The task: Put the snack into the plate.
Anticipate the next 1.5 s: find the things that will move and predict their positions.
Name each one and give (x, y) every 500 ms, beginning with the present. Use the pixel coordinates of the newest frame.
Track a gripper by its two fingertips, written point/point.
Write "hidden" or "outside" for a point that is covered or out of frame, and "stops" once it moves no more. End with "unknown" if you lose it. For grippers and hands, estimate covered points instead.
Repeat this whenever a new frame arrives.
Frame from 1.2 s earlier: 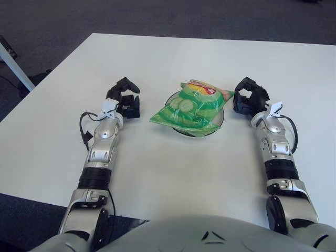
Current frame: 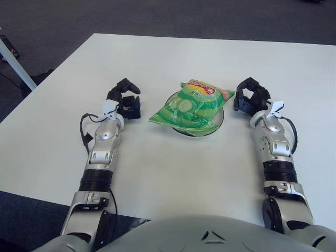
right gripper: (238, 94)/(237, 89) (241, 99)/(243, 89) (242, 98)/(245, 89) (244, 98)/(248, 88)

